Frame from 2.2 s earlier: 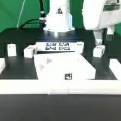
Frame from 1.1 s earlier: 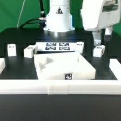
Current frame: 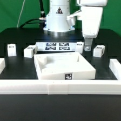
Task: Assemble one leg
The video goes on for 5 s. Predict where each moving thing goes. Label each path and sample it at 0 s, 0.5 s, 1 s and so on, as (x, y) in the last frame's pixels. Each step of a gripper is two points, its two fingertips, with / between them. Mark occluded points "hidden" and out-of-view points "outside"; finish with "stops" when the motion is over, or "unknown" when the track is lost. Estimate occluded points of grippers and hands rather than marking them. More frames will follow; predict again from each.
white square tabletop: (63, 66) (63, 66) (63, 66) (63, 66) (63, 66) (62, 67) (59, 67) (62, 68) (73, 70) (79, 70) (85, 71)
gripper: (88, 50)/(87, 45) (71, 53)/(67, 48) (70, 55)/(67, 50) (61, 58)/(59, 52) (62, 63)/(59, 56) (61, 61)/(60, 58) (61, 60)/(60, 59) (63, 60)/(63, 59) (76, 62)/(76, 61) (76, 62)/(76, 61) (83, 62)/(83, 61)

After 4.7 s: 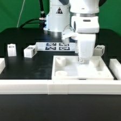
white square tabletop: (81, 70) (88, 71) (90, 71) stops
gripper: (79, 62)/(79, 61) (87, 62)/(87, 62) (90, 63)/(89, 62) (91, 66)/(88, 59) (91, 66)/(88, 59) (92, 52)/(92, 47) (90, 53)/(94, 47) (85, 51)/(99, 48) (86, 51)/(103, 49) (89, 49)/(107, 50) (89, 49)/(106, 50)

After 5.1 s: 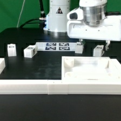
white table leg with tags: (99, 51) (99, 51) (99, 51) (99, 51) (99, 51) (99, 51) (100, 36) (101, 37) (101, 38) (103, 39) (106, 39)
gripper: (88, 49)/(105, 50) (87, 47)/(103, 48) (90, 47)/(106, 49) (93, 49)/(109, 51) (98, 49)/(105, 50) (98, 49)/(105, 50) (98, 35)/(105, 35) (100, 37)/(108, 37) (95, 39)/(104, 39) (99, 39)/(108, 38) (100, 41)/(109, 40)

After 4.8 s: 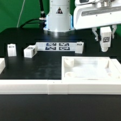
white table leg with tags: (105, 39) (107, 40) (108, 41) (112, 47) (116, 49) (116, 54) (116, 58) (116, 61) (115, 63) stops
gripper: (101, 40)/(109, 39) (102, 41)/(110, 40) (103, 43)/(111, 42) (106, 49)/(115, 48) (107, 50)/(116, 49) (111, 56)/outside (108, 60)/(117, 59) (108, 64)/(118, 63) (108, 66)/(118, 65) (102, 66)/outside (105, 60)/outside

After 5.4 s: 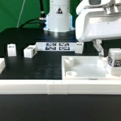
gripper: (106, 56)/outside (109, 58)/outside (108, 61)/outside (111, 61)/outside (111, 61)/outside (110, 61)/outside (108, 59)/(120, 61) (112, 59)/(120, 61) (108, 58)/outside (104, 60)/outside (104, 60)/outside

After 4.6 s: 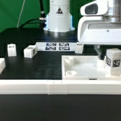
gripper: (105, 60)/outside (104, 61)/outside (110, 60)/(120, 59) (109, 60)/(120, 60) (107, 59)/(118, 61) (109, 59)/(115, 62) (109, 59)/(115, 63) (104, 58)/outside (104, 60)/outside (104, 61)/outside (110, 61)/outside

